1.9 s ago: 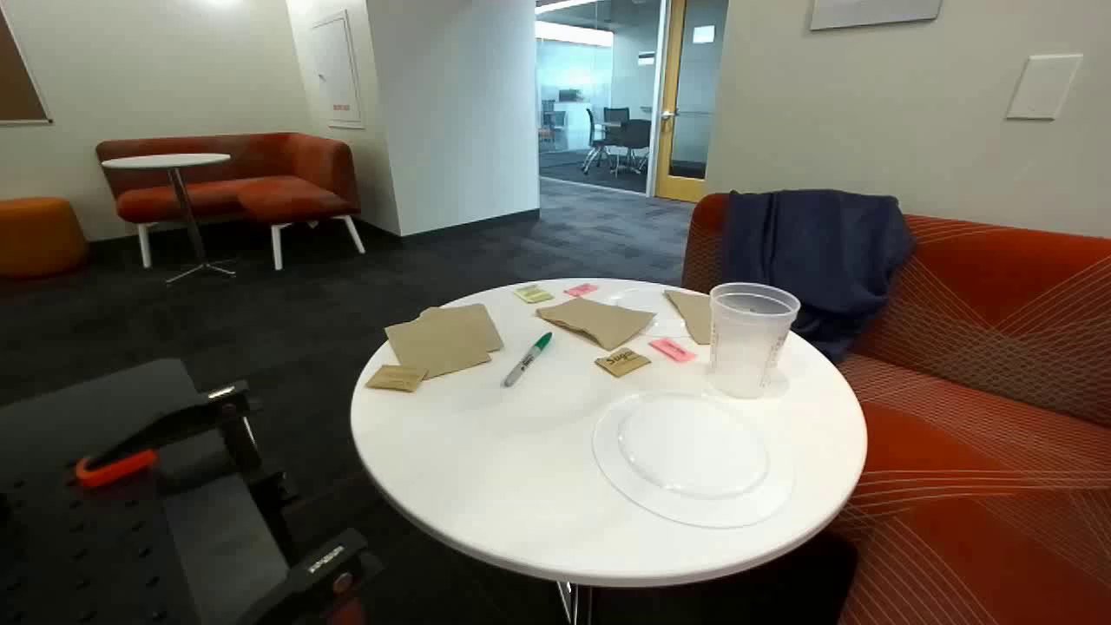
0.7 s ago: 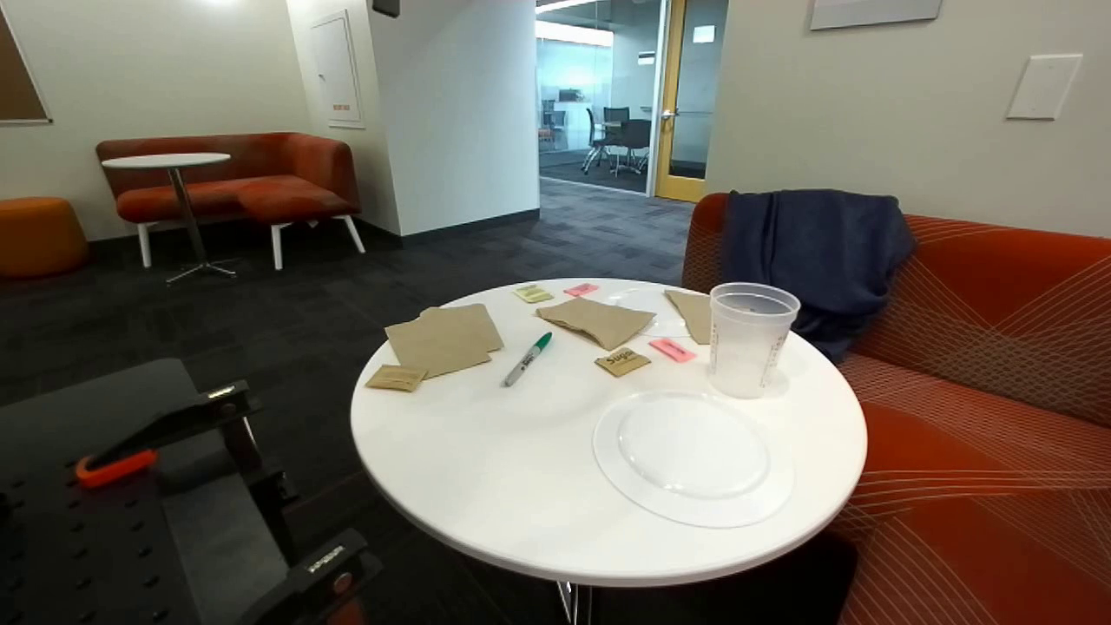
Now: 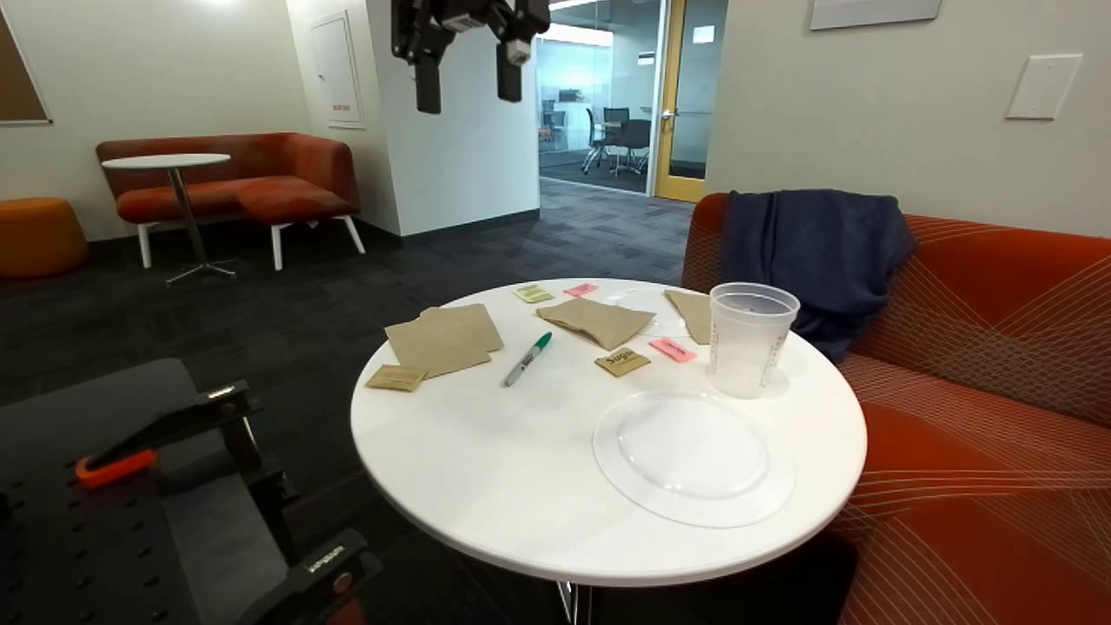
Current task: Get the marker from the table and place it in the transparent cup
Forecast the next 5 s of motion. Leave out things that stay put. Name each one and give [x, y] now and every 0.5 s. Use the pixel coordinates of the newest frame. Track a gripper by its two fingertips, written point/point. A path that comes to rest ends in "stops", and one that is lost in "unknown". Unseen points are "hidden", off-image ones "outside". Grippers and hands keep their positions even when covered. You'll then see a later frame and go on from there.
gripper: [510, 103]/[434, 113] [547, 164]/[468, 169] [552, 204]/[477, 204] [549, 216]/[474, 214] [552, 235]/[478, 232] [551, 273]/[477, 265] [552, 304]/[478, 296] [562, 311]/[494, 305] [570, 322]/[506, 315] [569, 338]/[508, 330] [565, 351]/[513, 344]

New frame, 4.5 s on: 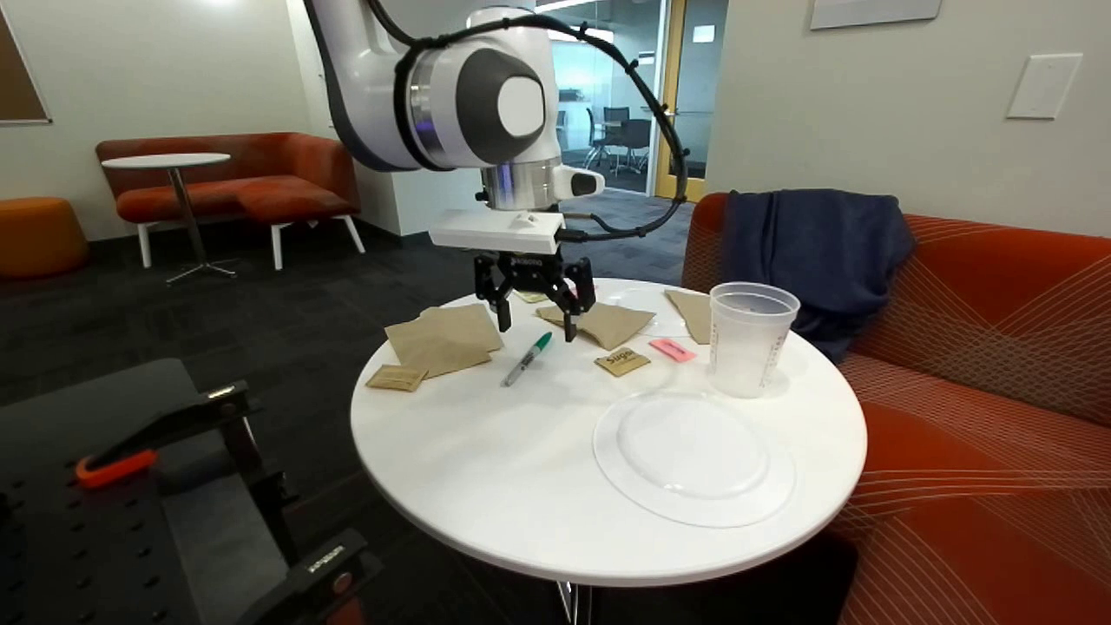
green-capped marker: [528, 359] [529, 360] [530, 361] [531, 361] [541, 311] [551, 258] [574, 204] [615, 165] [663, 142] [673, 141] [690, 152]
gripper: [569, 337]/[508, 329] [566, 350]/[512, 343] [551, 357]/[530, 354] [545, 356]/[536, 355] [555, 316]/[546, 315] [565, 259]/[556, 258] [583, 204]/[573, 204] [630, 165]/[619, 165] [684, 142]/[672, 143] [688, 142]/[676, 143] [704, 150]/[692, 151]

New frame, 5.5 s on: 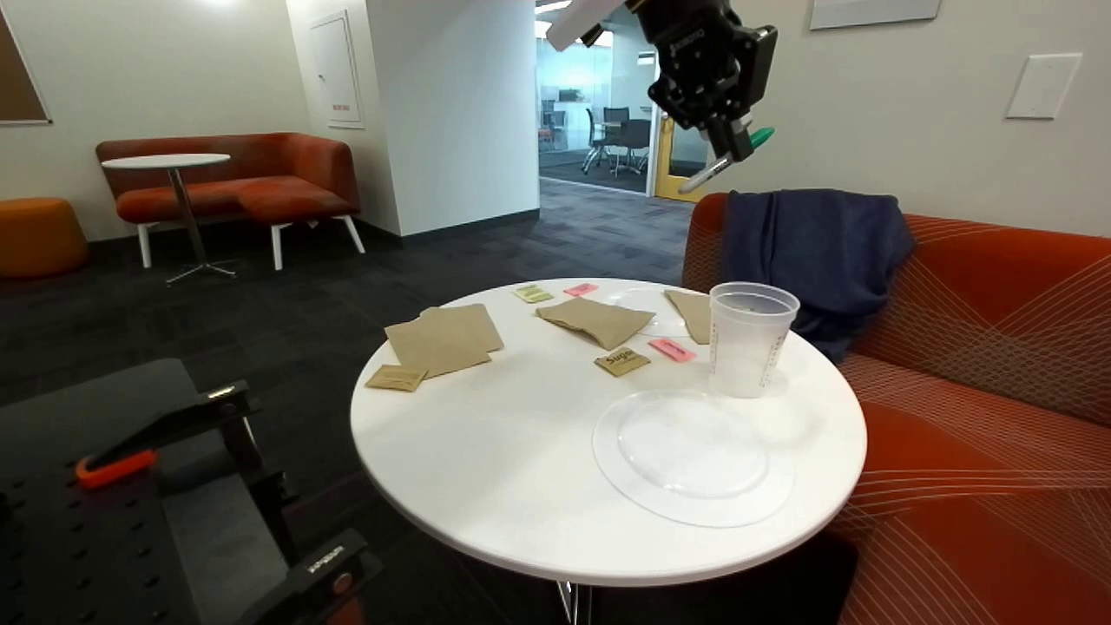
green-capped marker: [727, 160] [750, 155] [760, 149] [780, 138] [770, 129] [779, 136] [793, 149] [789, 158] [775, 175] [770, 183] [771, 200]
gripper: [742, 157]/[731, 160] [765, 150]/[755, 154] [771, 143]/[763, 149] [789, 134]/[783, 139] [772, 121]/[769, 125] [783, 136]/[781, 138] [796, 153]/[796, 153] [793, 158]/[793, 157] [773, 179]/[773, 178] [772, 181]/[772, 179] [772, 201]/[773, 199]

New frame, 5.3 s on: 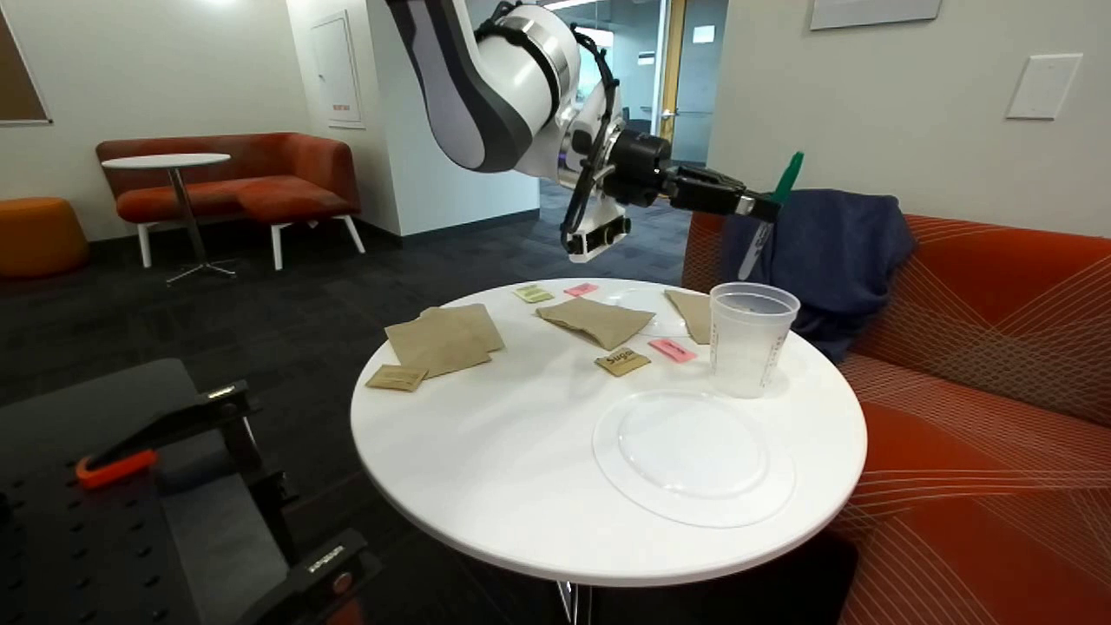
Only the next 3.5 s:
green-capped marker: [771, 215] [772, 244] [775, 266] [776, 287] [759, 335] [755, 341] stops
gripper: [773, 218]/[773, 216] [774, 246]/[775, 244] [774, 270]/[775, 267] [777, 291]/[778, 288] [772, 296]/[776, 282] [771, 256]/[780, 236] [758, 174]/[769, 161] [729, 108]/[747, 110]

